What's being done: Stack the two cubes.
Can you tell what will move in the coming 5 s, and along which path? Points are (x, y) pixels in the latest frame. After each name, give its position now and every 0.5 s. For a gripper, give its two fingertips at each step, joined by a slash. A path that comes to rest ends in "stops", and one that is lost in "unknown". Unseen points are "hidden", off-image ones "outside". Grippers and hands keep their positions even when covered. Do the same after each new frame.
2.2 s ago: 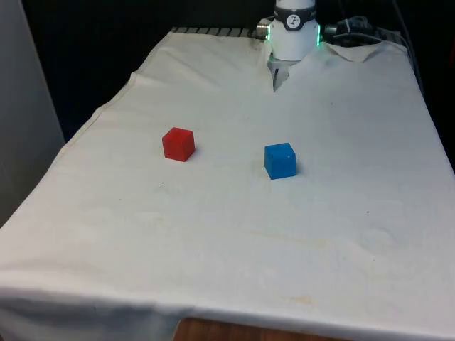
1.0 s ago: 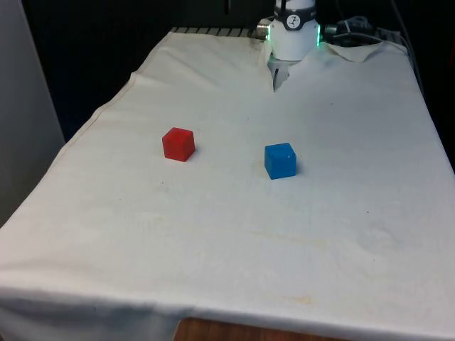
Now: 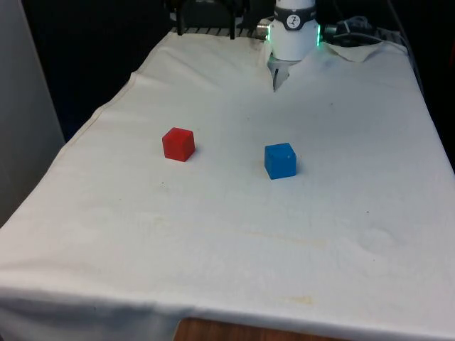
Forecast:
black two-finger gripper: (180, 35)/(232, 39) (163, 50)/(214, 54) (160, 65)/(209, 70) (160, 76)/(206, 82) (159, 85)/(204, 90) (158, 93)/(202, 99) (158, 104)/(202, 109) (158, 114)/(201, 119) (158, 122)/(200, 129) (158, 129)/(198, 136) (159, 135)/(195, 142)

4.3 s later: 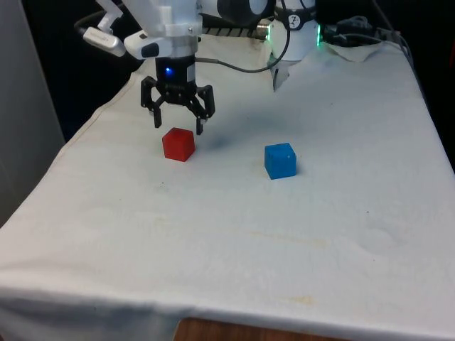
red cube: (178, 144) (178, 144) (178, 144) (178, 144) (176, 143) (180, 139) (186, 131) (191, 124) (202, 118) (217, 115) (237, 116)
black two-finger gripper: (158, 127)/(199, 134) (159, 133)/(196, 140) (160, 138)/(193, 145) (161, 143)/(191, 149) (164, 143)/(189, 149) (168, 137)/(194, 144) (173, 129)/(199, 136) (179, 122)/(205, 129) (188, 116)/(215, 123) (204, 114)/(231, 120) (223, 114)/(252, 121)

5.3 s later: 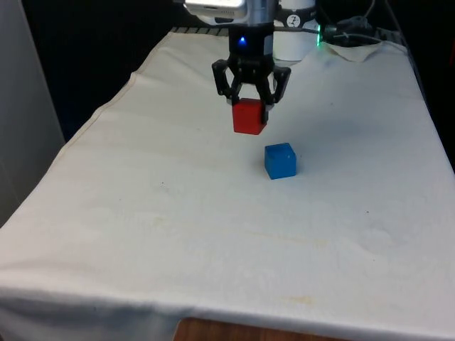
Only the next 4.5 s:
red cube: (250, 117) (272, 119) (277, 126) (281, 133) (284, 139) (281, 140) stops
black two-finger gripper: (235, 115)/(264, 121) (258, 117)/(287, 124) (263, 125)/(292, 131) (268, 133)/(296, 139) (271, 139)/(299, 146) (267, 140)/(296, 147) (267, 141)/(295, 147) (264, 140)/(298, 147) (260, 137)/(302, 145) (259, 123)/(306, 131)

